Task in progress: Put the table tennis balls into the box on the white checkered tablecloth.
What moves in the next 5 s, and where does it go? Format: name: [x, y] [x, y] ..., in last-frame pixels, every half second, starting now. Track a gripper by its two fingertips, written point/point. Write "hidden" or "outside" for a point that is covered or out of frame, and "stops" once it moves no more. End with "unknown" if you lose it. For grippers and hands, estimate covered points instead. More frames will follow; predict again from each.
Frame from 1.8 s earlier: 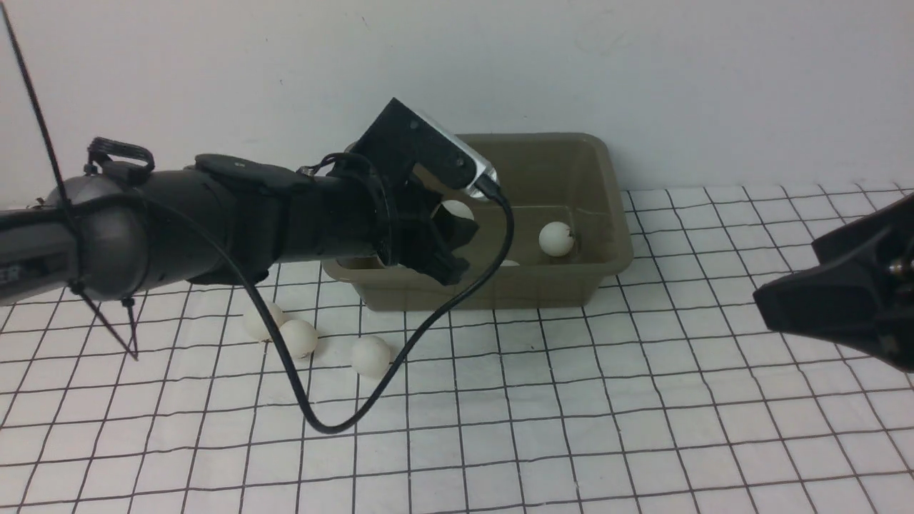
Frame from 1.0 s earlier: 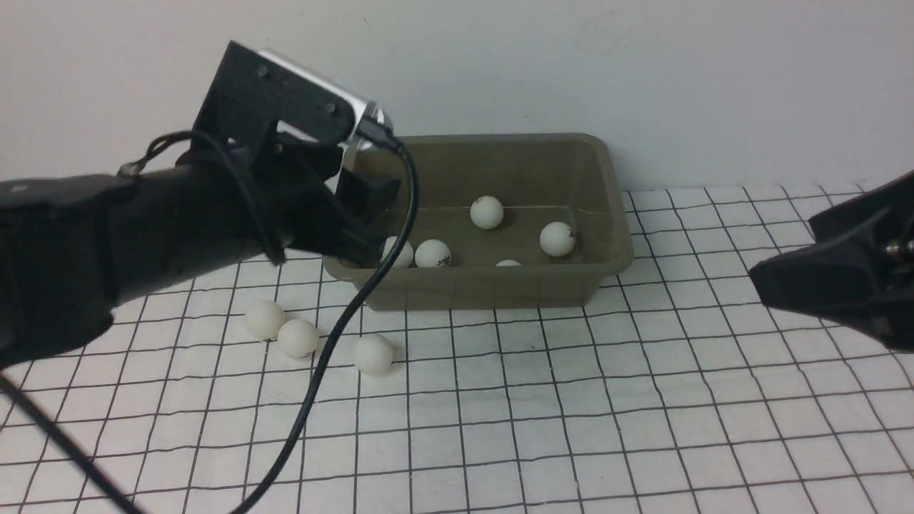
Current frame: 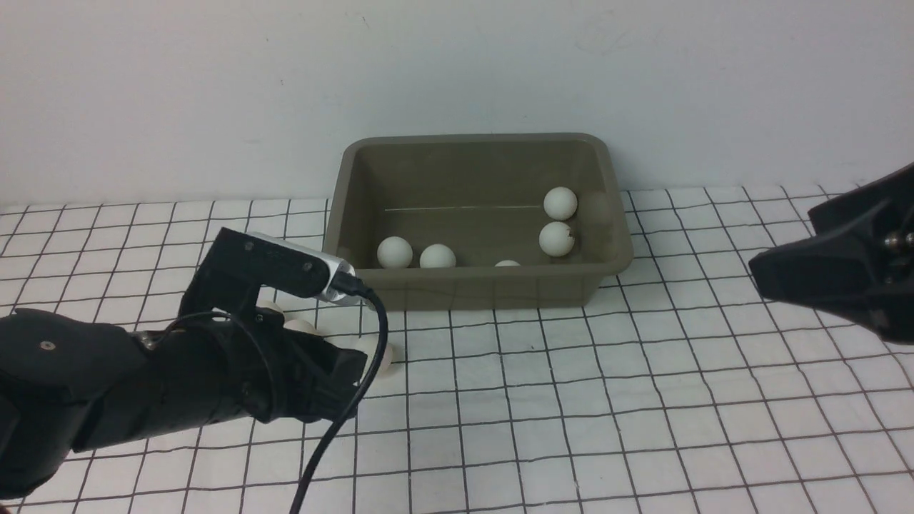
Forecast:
white table tennis ball: [376, 356] [377, 354] hidden hidden hidden [300, 330] [299, 328] [299, 325] hidden hidden hidden
white table tennis ball: [297, 338] hidden hidden hidden hidden [301, 361] hidden hidden hidden hidden [303, 320]
white table tennis ball: [437, 258] [444, 261] [454, 264] stops
robot's left gripper: [335, 356]/[369, 372] [343, 346]/[375, 360] [359, 355]/[400, 374] [391, 342]/[391, 342] [398, 365]/[404, 368] [262, 351]/[305, 367] [275, 360]/[317, 372] [282, 354]/[313, 363] [302, 346]/[334, 358] [389, 194]/[417, 213] [345, 205]/[387, 222]
robot's right gripper: [762, 275]/[810, 233] [761, 270]/[810, 229] [761, 273]/[810, 232] [761, 272]/[810, 231] [769, 274]/[818, 231] [769, 271]/[818, 228] [769, 269]/[818, 225] [767, 270]/[815, 227] [765, 257]/[814, 213] [762, 258]/[811, 214] [762, 267]/[809, 221]

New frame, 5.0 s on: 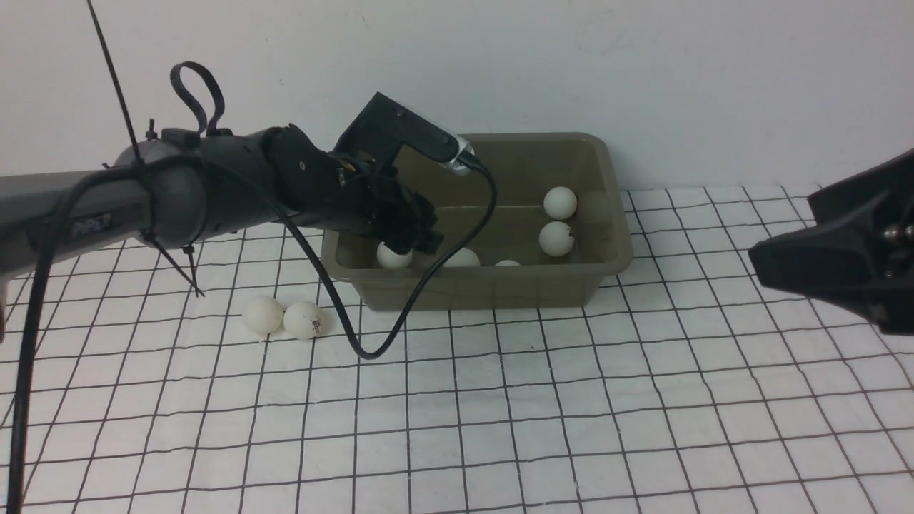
white table tennis ball: hidden hidden hidden hidden hidden [436, 277] [428, 277] [435, 277] [470, 277] stops
white table tennis ball: [303, 320] [302, 320] [300, 321] hidden hidden hidden hidden [397, 207] hidden [436, 278] [430, 278]
white table tennis ball: [261, 316] [261, 316] [261, 316] [258, 316] [252, 316] [246, 317] [240, 316] [243, 314] [242, 315] [240, 314] hidden
white table tennis ball: [461, 263] [474, 259] [488, 254] [491, 253] [489, 254] [487, 256] [484, 257] [485, 256] [493, 251] [514, 238] [522, 234]
robot's left gripper: [345, 205]/[387, 222] [256, 276]/[299, 289] [289, 289]/[320, 313] [297, 303]/[323, 330] [303, 295]/[324, 317] [292, 248]/[313, 272] [328, 188]/[351, 212] [396, 197]/[414, 223] [298, 164]/[328, 189] [206, 296]/[233, 310] [231, 294]/[254, 306]
robot's right gripper: [762, 267]/[809, 221] [763, 268]/[809, 220] [757, 268]/[803, 222] [752, 270]/[797, 224] [751, 270]/[797, 224] [751, 268]/[797, 222] [751, 268]/[797, 221] [751, 268]/[797, 221] [752, 273]/[797, 226] [746, 273]/[791, 227] [745, 287]/[788, 240]

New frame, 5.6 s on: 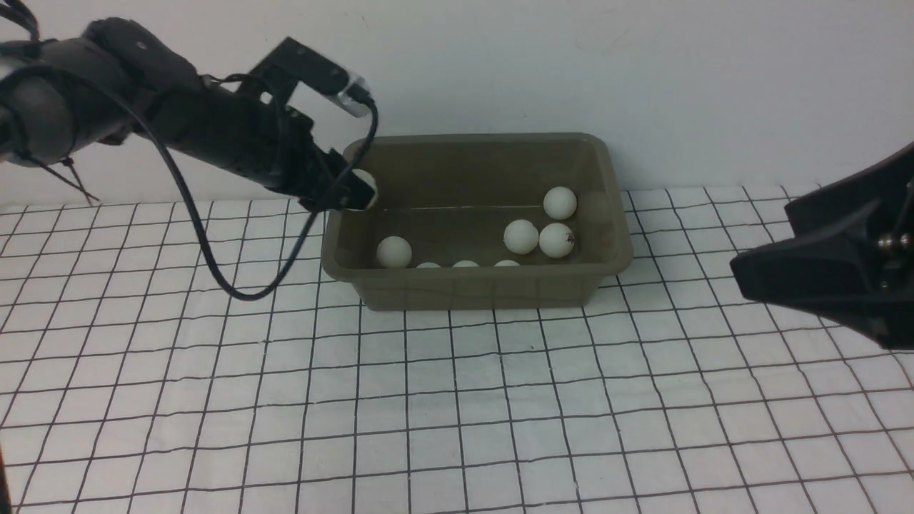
white table tennis ball: [466, 276] [473, 276] [501, 276] [510, 276] stops
white table tennis ball: [428, 277] hidden [451, 277] [445, 277] [431, 277] stops
white table tennis ball: [360, 188] hidden [383, 270] [382, 272] [381, 276] hidden hidden hidden hidden hidden hidden
robot's left gripper: [359, 185]/[379, 202] [381, 179]/[413, 206] [349, 105]/[383, 135] [351, 116]/[385, 145] [359, 111]/[393, 139] [361, 110]/[396, 136] [362, 109]/[397, 135] [363, 111]/[398, 137] [363, 111]/[398, 137] [364, 111]/[398, 137] [404, 98]/[440, 112]
robot's right gripper: [742, 274]/[786, 228] [821, 190]/[881, 135] outside outside [911, 481]/outside [910, 482]/outside [882, 501]/outside outside outside stops

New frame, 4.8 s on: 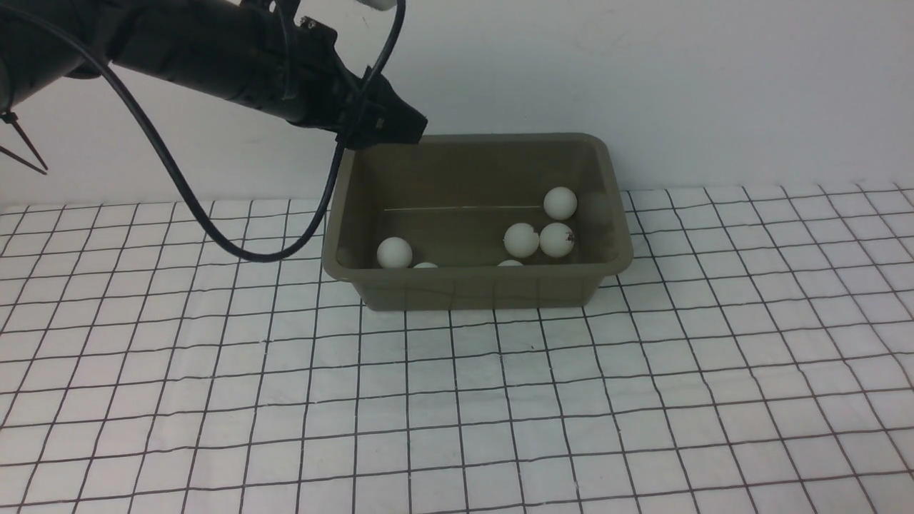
robot's left gripper: [390, 108]/[425, 127] [370, 81]/[408, 85] outside outside outside/[68, 489] outside outside outside outside outside outside

